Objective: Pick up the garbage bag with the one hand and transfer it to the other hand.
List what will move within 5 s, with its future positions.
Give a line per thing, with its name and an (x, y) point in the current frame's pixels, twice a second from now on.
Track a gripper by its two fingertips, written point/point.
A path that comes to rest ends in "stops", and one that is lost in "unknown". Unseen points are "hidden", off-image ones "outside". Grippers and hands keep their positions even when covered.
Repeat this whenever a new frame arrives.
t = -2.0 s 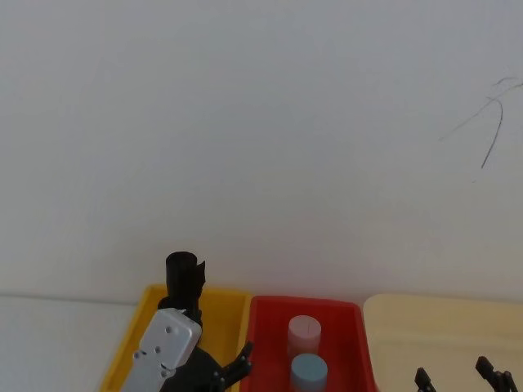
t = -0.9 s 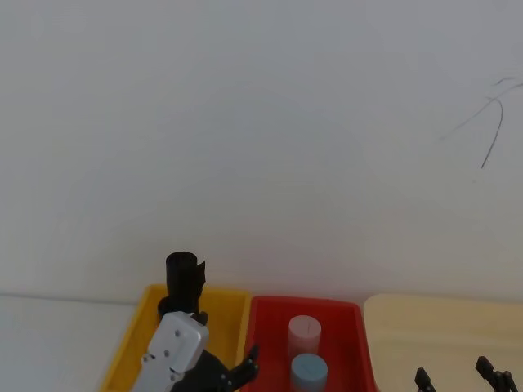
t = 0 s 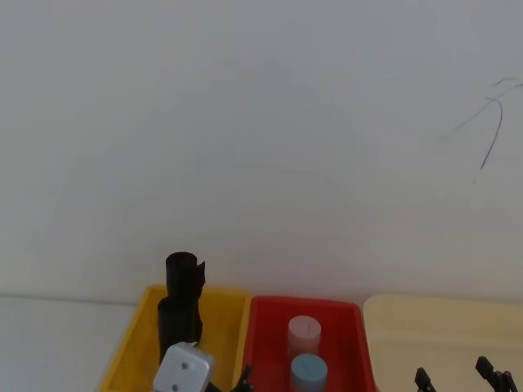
black garbage bag roll: (177, 349) (177, 349) (177, 349) (177, 349) (177, 349) (177, 349) (178, 347) (181, 343) (184, 338) (197, 318) (243, 285)
left gripper: (195, 345)/(248, 367) (153, 348)/(213, 369) (144, 349)/(205, 368) (151, 339)/(211, 357) (152, 327)/(210, 343) (148, 320)/(203, 334) (148, 315)/(199, 326) (155, 309)/(200, 319) (162, 303)/(202, 313) (181, 283)/(216, 293) (232, 254)/(264, 264)

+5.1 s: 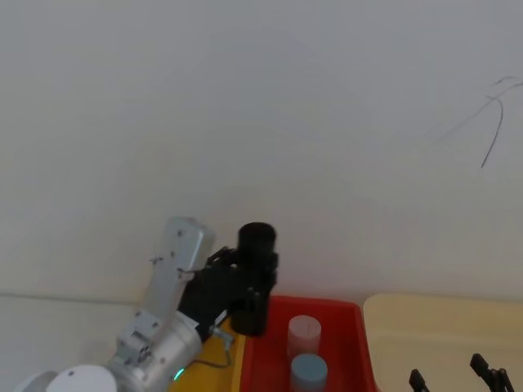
black garbage bag roll: (253, 279) (315, 279) (347, 290) (362, 299) (369, 304) (371, 306) (368, 306) (370, 306) (378, 306) (387, 303) (406, 298)
left gripper: (243, 249)/(275, 259) (308, 245)/(337, 260) (341, 252)/(370, 270) (357, 260)/(387, 279) (365, 264)/(395, 284) (367, 265)/(397, 284) (365, 265)/(396, 285) (363, 266)/(393, 285) (360, 265)/(394, 288) (355, 262)/(397, 292) (350, 260)/(402, 292)
right gripper: (414, 372)/(476, 357) (396, 376)/(457, 351) (384, 372)/(441, 349) (369, 364)/(425, 339) (353, 358)/(406, 330) (338, 352)/(390, 324) (334, 343)/(382, 316) (345, 337)/(383, 316) (354, 334)/(385, 317) (359, 331)/(390, 314) (375, 321)/(407, 305)

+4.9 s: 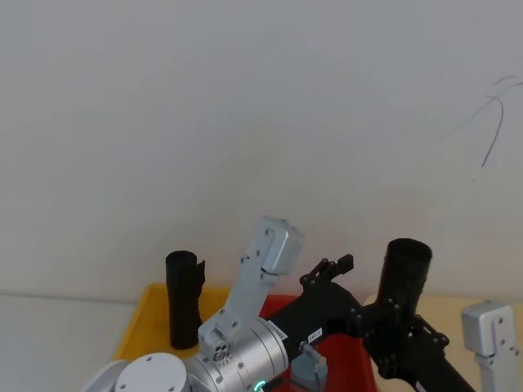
black garbage bag roll: (398, 299) (439, 294) (444, 309) (448, 318) hidden hidden hidden hidden hidden hidden hidden
left gripper: (350, 260)/(402, 292) (350, 260)/(402, 292) (350, 260)/(402, 292) (337, 262)/(389, 293) (304, 267)/(357, 295) (279, 272)/(333, 298) (260, 277)/(314, 301) (248, 279)/(302, 303) stops
right gripper: (369, 324)/(400, 308) (400, 309)/(436, 296) (425, 304)/(475, 296) (438, 301)/(497, 295) (433, 300)/(495, 292) (407, 311)/(467, 298) (368, 329)/(422, 310) (334, 350)/(384, 325) (308, 372)/(356, 344) (295, 384)/(341, 353) (293, 381)/(338, 350)

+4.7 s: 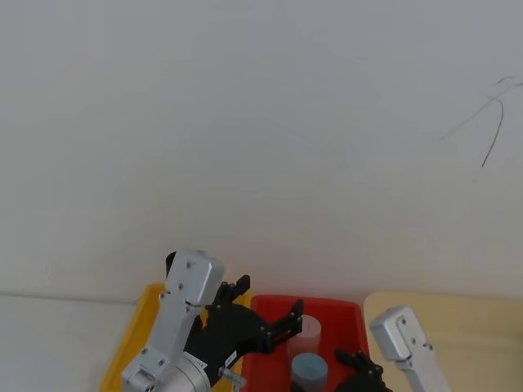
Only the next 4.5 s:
blue-lidded toothpick jar: (308, 381) (308, 381) (309, 380) (311, 379) (317, 370) (329, 351) (342, 332) (389, 305) (424, 308) (439, 345)
right gripper: (293, 385)/(339, 354) (293, 377)/(338, 348) (294, 376)/(335, 351) (296, 377)/(331, 356) (302, 369)/(335, 351) (315, 347)/(348, 329) (328, 326)/(362, 308) (374, 298)/(410, 285) (409, 287)/(451, 276) (424, 299)/(476, 286)

